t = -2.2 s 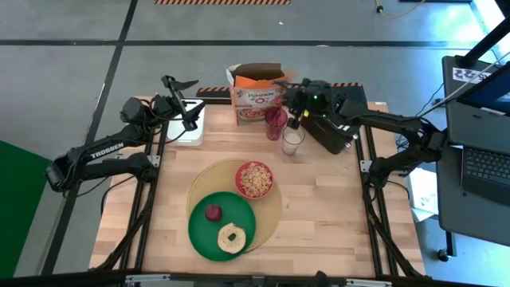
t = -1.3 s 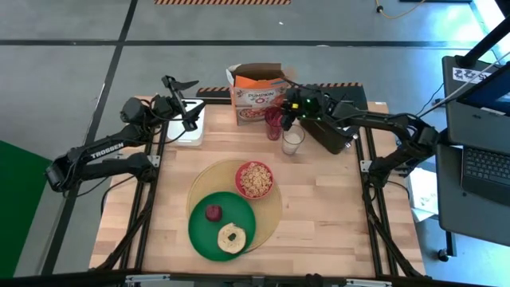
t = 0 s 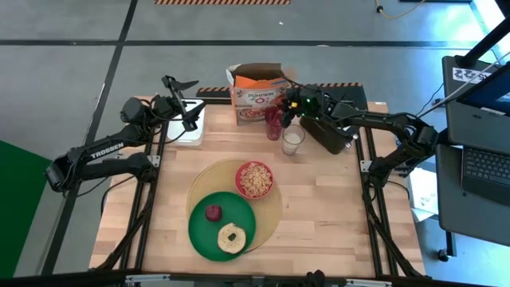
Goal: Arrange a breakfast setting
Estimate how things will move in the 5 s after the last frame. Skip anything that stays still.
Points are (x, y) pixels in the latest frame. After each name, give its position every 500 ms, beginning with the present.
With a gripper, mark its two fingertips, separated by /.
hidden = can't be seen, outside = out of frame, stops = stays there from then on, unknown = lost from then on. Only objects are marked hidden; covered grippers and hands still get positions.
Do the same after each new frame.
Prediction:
robot's right gripper: (277, 105)/(281, 100) (279, 102)/(283, 98) (275, 106)/(279, 101) (276, 107)/(280, 103) (276, 108)/(281, 103) (277, 108)/(279, 105) (274, 109)/(275, 107) stops

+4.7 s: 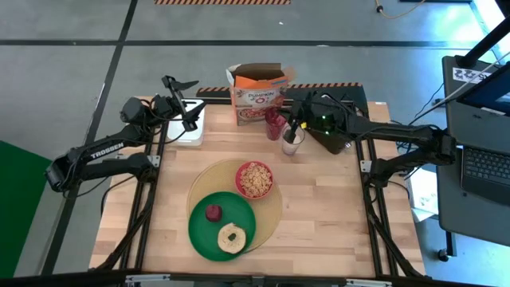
gold spoon: (273, 116) (272, 116) (260, 130) (243, 147) (237, 158) (235, 166) (234, 171) (234, 169) (234, 169) (234, 167) (236, 165)
robot's right gripper: (276, 110)/(276, 110) (273, 109)/(273, 108) (261, 125)/(261, 125) (246, 143)/(246, 143) (233, 157)/(233, 156) (228, 166)/(228, 166) (229, 171)/(228, 171) (228, 173)/(228, 173) (227, 171)/(227, 171) (228, 168)/(228, 168) (230, 172)/(230, 172)

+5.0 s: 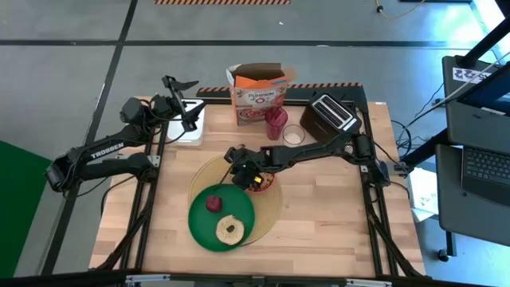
green plate: (222, 218) (222, 218) (222, 218) (222, 218) (222, 221) (222, 229) stops
dark red fruit: (214, 204) (214, 204) (214, 204) (214, 204) (213, 208) (213, 215) (213, 215) (214, 219) stops
bagel half: (229, 230) (229, 230) (229, 230) (229, 230) (230, 234) (232, 241) stops
robot's left gripper: (198, 82)/(207, 101) (205, 88)/(211, 108) (219, 116)/(219, 134) (218, 153)/(217, 167) (222, 170)/(219, 185) (224, 167)/(221, 182) (226, 157)/(223, 172) (218, 170)/(216, 178) (222, 171)/(221, 175) (234, 156)/(234, 159) (236, 161)/(235, 164)
robot's right gripper: (230, 172)/(230, 172) (231, 167)/(231, 166) (239, 153)/(239, 152) (240, 154)/(240, 154) (241, 154)/(241, 154) (242, 154)/(242, 154) (242, 142)/(242, 142) (240, 146)/(240, 145) (243, 155)/(243, 155) (242, 148)/(242, 148) (257, 177)/(257, 176)

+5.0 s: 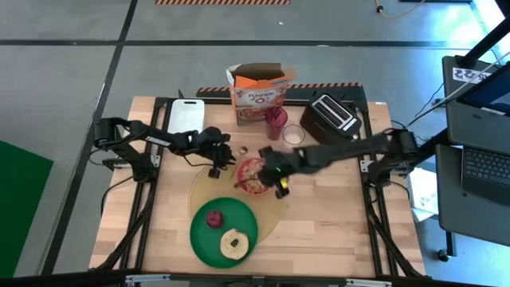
robot's left gripper: (236, 161)/(235, 164) (237, 155)/(235, 157) (240, 151)/(239, 154) (241, 145)/(241, 145) (243, 150)/(243, 151) (245, 153)/(244, 154) (243, 154)/(243, 154) (240, 153)/(239, 154) (235, 154)/(235, 155) (236, 150)/(236, 150) (231, 142)/(231, 142)
robot's right gripper: (257, 177)/(257, 176) (258, 205)/(258, 204) (253, 211)/(253, 211) stops

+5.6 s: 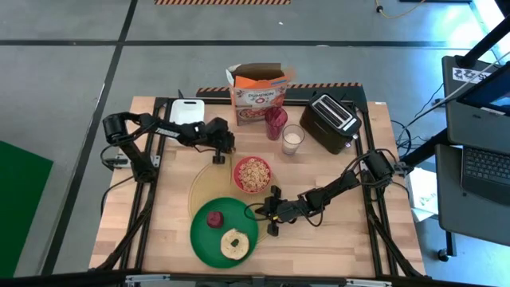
robot's left gripper: (232, 147)/(232, 147) (232, 151)/(232, 151) (231, 154)/(231, 154) (234, 151)/(234, 151) (236, 145)/(236, 145) (225, 151)/(225, 151) (218, 151)/(218, 151) (201, 144)/(201, 144) (201, 147)/(201, 147) (205, 154)/(205, 154) (205, 154)/(205, 154)
robot's right gripper: (256, 212)/(256, 212) (256, 212)/(256, 212) (256, 212)/(256, 212) (256, 212)/(256, 212) (256, 209)/(256, 209) (259, 195)/(260, 195) (255, 172)/(255, 171) (303, 162)/(303, 162) (334, 152)/(334, 152) (329, 147)/(329, 147) (324, 151)/(324, 151)

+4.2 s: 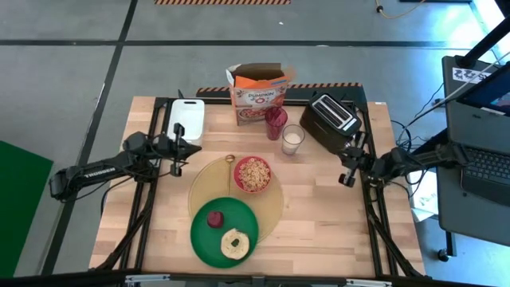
robot's left gripper: (202, 148)/(202, 148) (205, 154)/(205, 154) (205, 160)/(205, 160) (207, 167)/(207, 167) stops
robot's right gripper: (336, 152)/(336, 152) (332, 144)/(332, 144) (322, 153)/(322, 153) (314, 162)/(314, 162) (314, 156)/(314, 155) (324, 152)/(325, 151) (322, 156)/(323, 155) stops

